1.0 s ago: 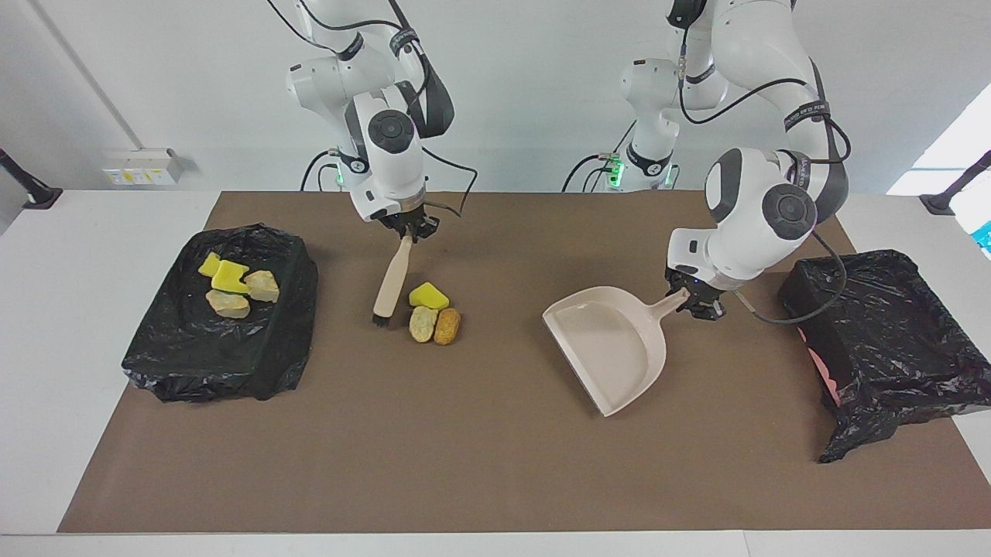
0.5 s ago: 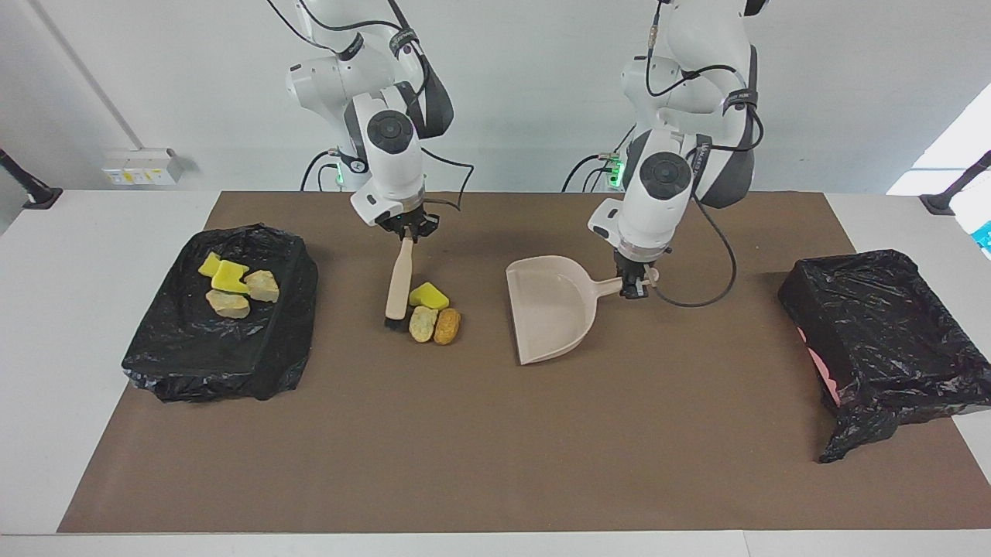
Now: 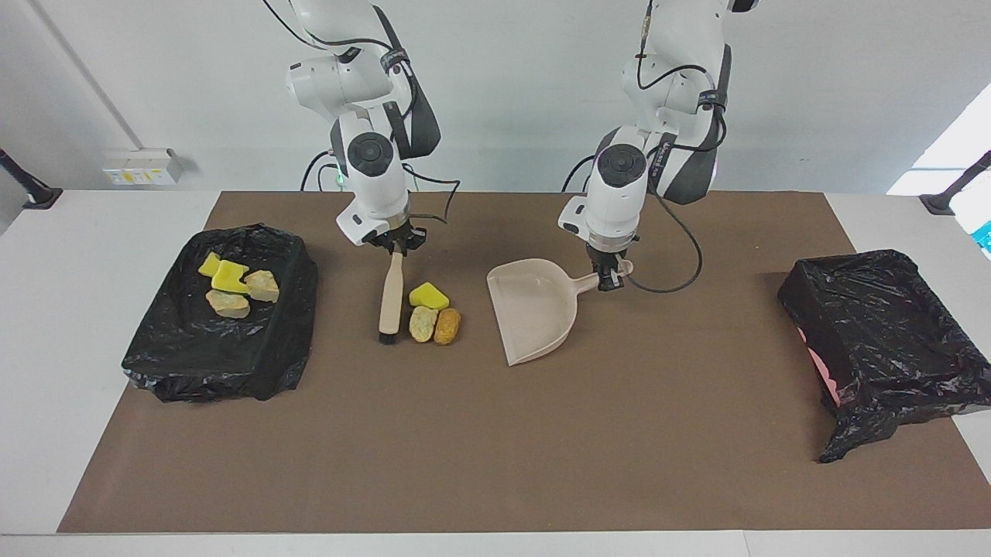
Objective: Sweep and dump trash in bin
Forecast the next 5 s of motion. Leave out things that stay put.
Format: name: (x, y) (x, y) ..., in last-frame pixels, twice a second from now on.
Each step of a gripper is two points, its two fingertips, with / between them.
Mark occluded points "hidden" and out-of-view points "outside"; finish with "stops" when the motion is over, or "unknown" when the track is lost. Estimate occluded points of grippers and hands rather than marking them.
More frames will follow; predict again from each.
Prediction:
wooden-handled brush: (392, 296) (427, 299) (506, 286) (489, 275) (487, 245) (493, 225) (496, 229) stops
beige dustpan: (533, 306) (533, 306) (533, 306) (556, 319) (604, 323) (687, 317) (780, 301) (862, 294) (924, 309) (964, 304) (973, 294)
yellow sponge piece: (429, 296) (453, 296) (534, 288) (557, 297) (604, 298) (684, 290) (774, 276) (853, 271) (908, 288) (945, 295) (931, 309)
pale yellow food scrap: (423, 323) (447, 323) (533, 316) (550, 323) (599, 327) (685, 322) (777, 305) (850, 297) (885, 315) (892, 334) (893, 337)
orange-brown nugget: (448, 325) (469, 325) (553, 325) (581, 338) (632, 344) (720, 338) (815, 322) (892, 316) (924, 339) (892, 365) (894, 367)
robot's left gripper: (597, 277)/(602, 288) (596, 277)/(601, 288) (596, 278)/(601, 290) (611, 288)/(616, 299) (670, 296)/(677, 308) (759, 285)/(768, 298) (860, 270)/(870, 283) (957, 251)/(968, 264) outside outside outside
robot's right gripper: (394, 252)/(404, 253) (424, 256)/(435, 256) (498, 246)/(508, 244) (501, 239)/(511, 237) (477, 201)/(489, 200) (487, 187)/(498, 187) (489, 195)/(498, 194) (494, 201)/(506, 201) (476, 212)/(513, 211) (427, 256)/(469, 259) (374, 249)/(423, 253)

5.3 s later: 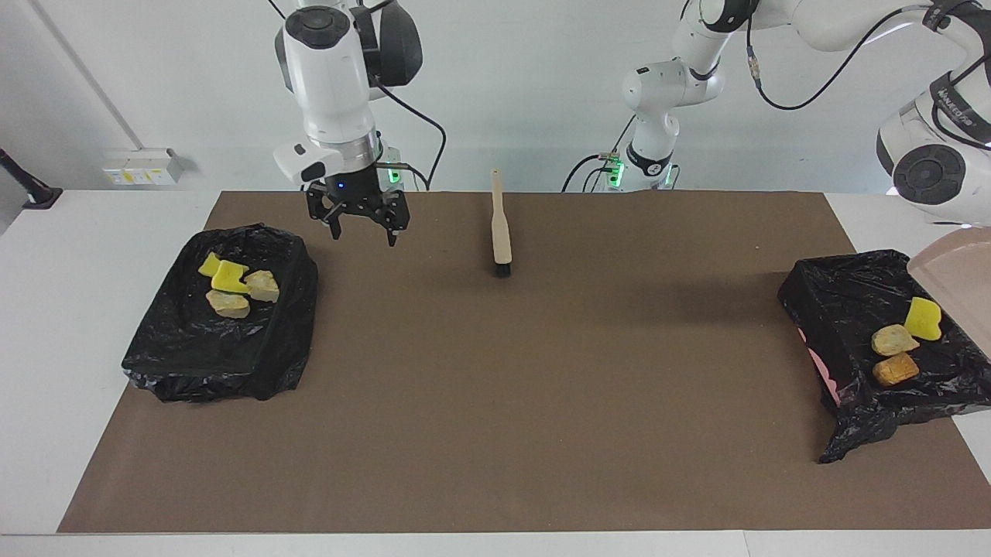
beige dustpan: (979, 288) (890, 302) (807, 320) (734, 346) (647, 364) (555, 366) (519, 370) stops
robot's left gripper: outside (960, 228)/(978, 240) (864, 249)/(880, 259) (753, 279)/(768, 285) (638, 292)/(653, 294) (535, 296)/(549, 296) (500, 307)/(521, 305) (563, 312)/(605, 307) (687, 285)/(734, 286) (748, 235)/(799, 238) (753, 221)/(803, 223)
robot's right gripper: (338, 236)/(389, 242) (293, 202)/(343, 211) (234, 182)/(287, 187) (217, 188)/(271, 191) (222, 193)/(275, 196) (225, 198)/(277, 201) (218, 200)/(272, 203) (212, 200)/(267, 203) (211, 197)/(266, 200) (214, 196)/(269, 199) (211, 189)/(267, 191)

